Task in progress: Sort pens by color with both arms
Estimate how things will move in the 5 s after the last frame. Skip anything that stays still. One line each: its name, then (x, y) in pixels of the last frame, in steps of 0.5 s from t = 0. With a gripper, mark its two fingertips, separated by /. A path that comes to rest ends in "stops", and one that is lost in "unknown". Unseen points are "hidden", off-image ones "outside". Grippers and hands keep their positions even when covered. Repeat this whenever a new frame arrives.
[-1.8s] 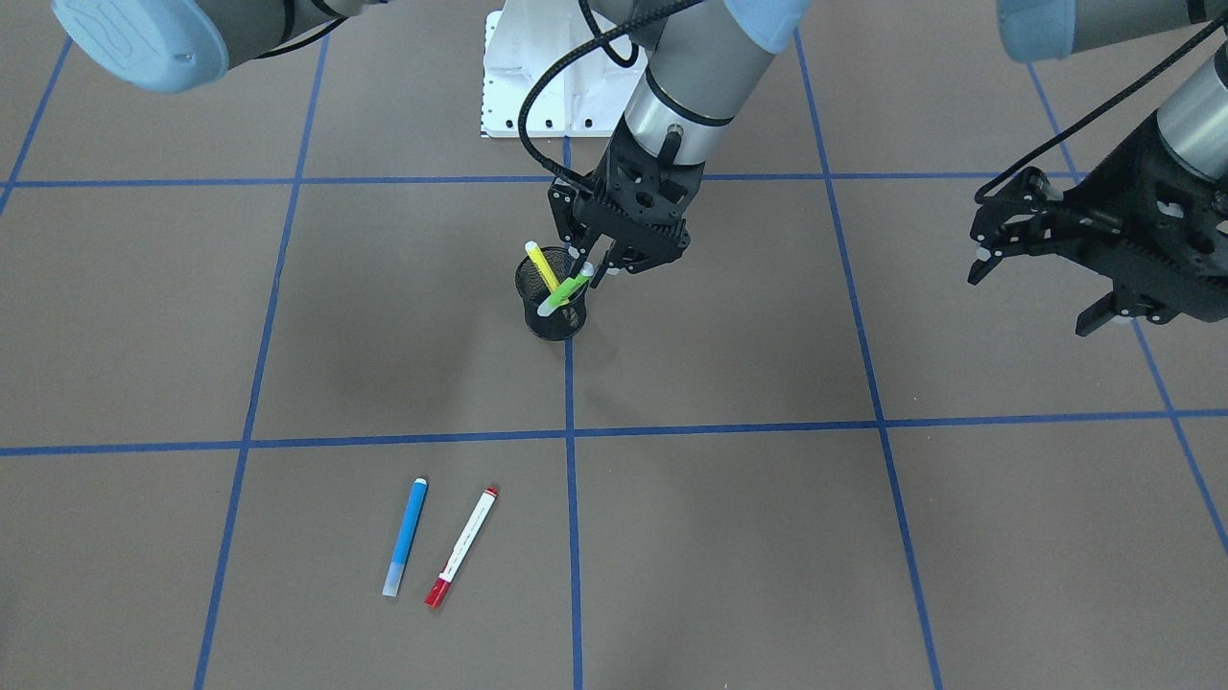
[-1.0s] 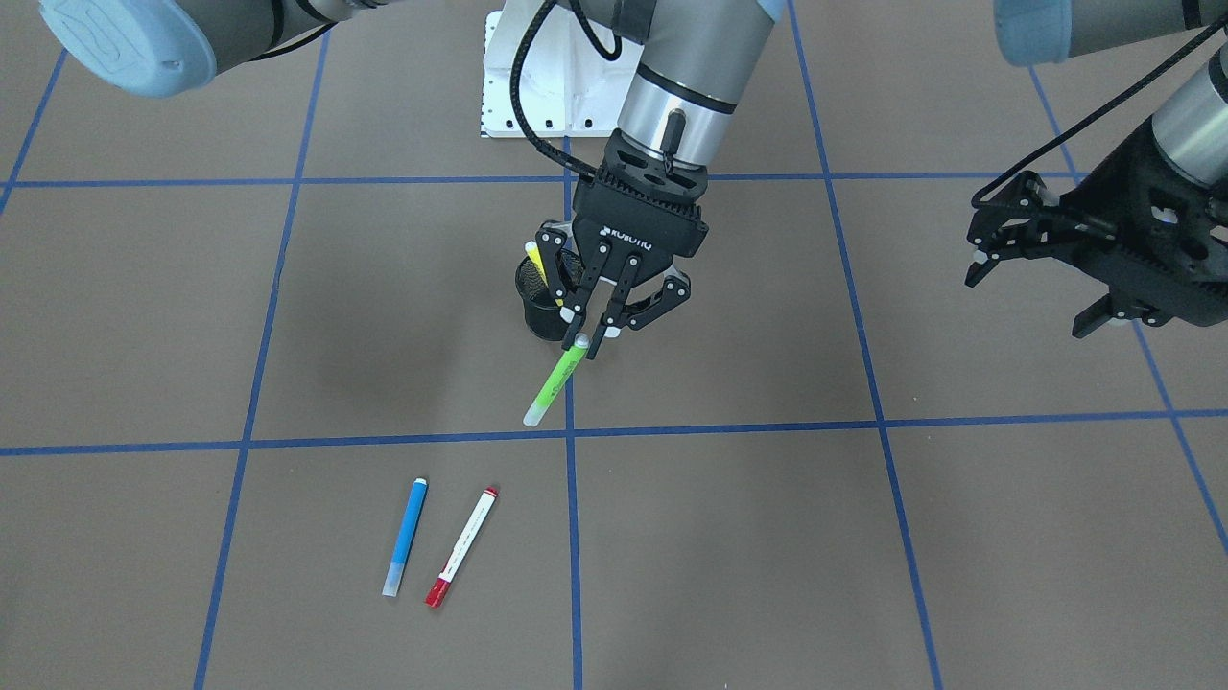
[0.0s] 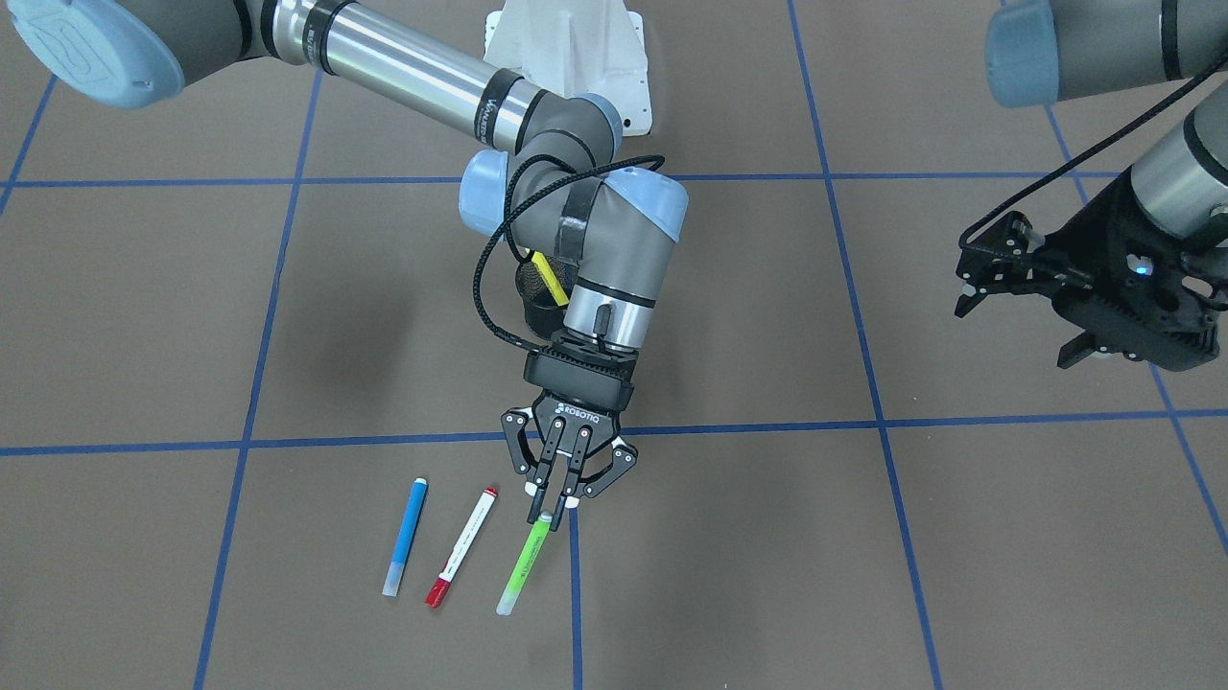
green marker: (524, 564) (527, 552) (532, 545) (541, 548) (549, 551) stops
robot's left gripper: (1057, 358)/(963, 310) (1047, 363)/(954, 316) (1043, 362)/(952, 315) (1037, 363)/(944, 316) (995, 347)/(903, 306) (905, 312)/(815, 287) (775, 270)/(690, 266) (660, 227)/(582, 240) (587, 213)/(523, 233) (564, 235)/(513, 252) (557, 250)/(521, 261)
robot's right gripper: (551, 530)/(534, 524) (541, 519)/(526, 515) (550, 512)/(508, 502) (574, 517)/(496, 498) (549, 544)/(465, 525) (440, 540)/(340, 526) (249, 528)/(139, 537) (96, 502)/outside (40, 478)/outside stops

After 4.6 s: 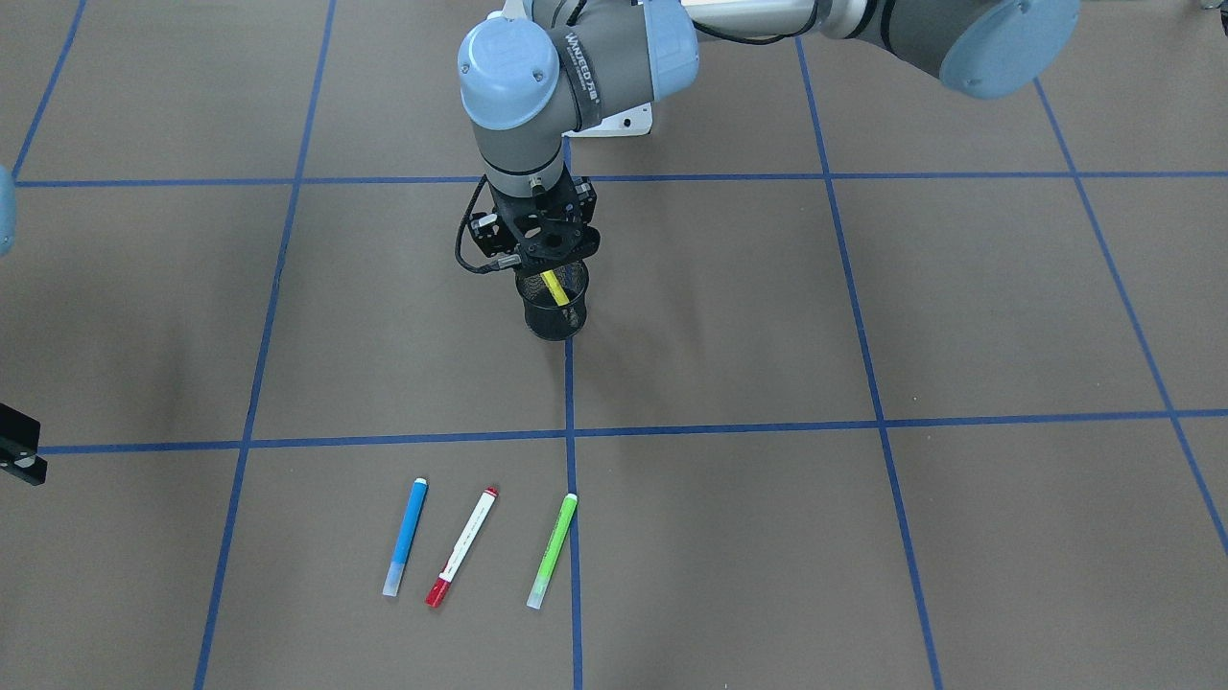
yellow marker: (551, 282) (551, 283) (551, 284) (549, 286) (543, 286) (543, 262) (564, 251) (581, 313) (595, 431) (599, 524) (597, 581)
robot's left gripper: (563, 239)/(515, 255) (556, 251)/(521, 261) (550, 249)/(519, 259) (545, 251)/(521, 258) (539, 251)/(526, 255) (541, 222)/(527, 225) (561, 181)/(545, 182) (608, 246)/(589, 245) (612, 372)/(594, 369) (615, 492)/(598, 490) (615, 534)/(599, 531)
robot's right gripper: (37, 478)/outside (40, 479)/outside (45, 479)/outside (50, 479)/outside (53, 479)/outside (53, 478)/outside (48, 474)/outside (5, 463)/outside outside outside outside

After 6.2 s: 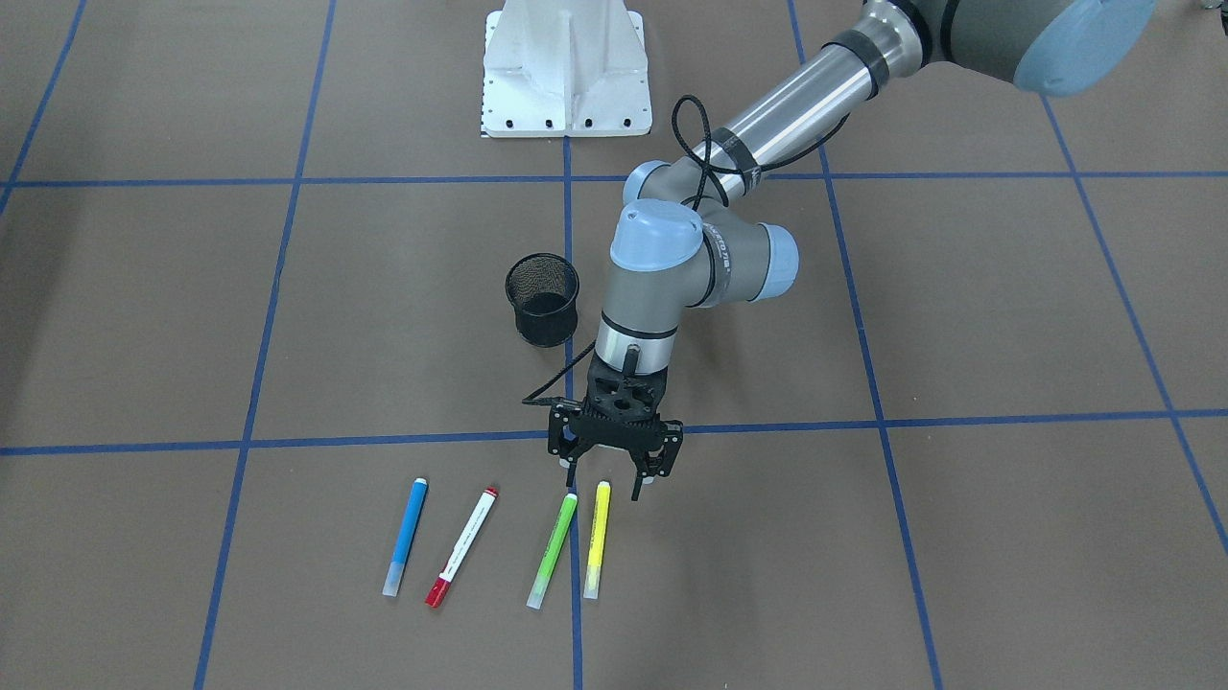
robot's left gripper: (629, 496)/(574, 484) (725, 482)/(645, 468) (960, 452)/(864, 428) outside/(1149, 381) outside outside outside outside stops

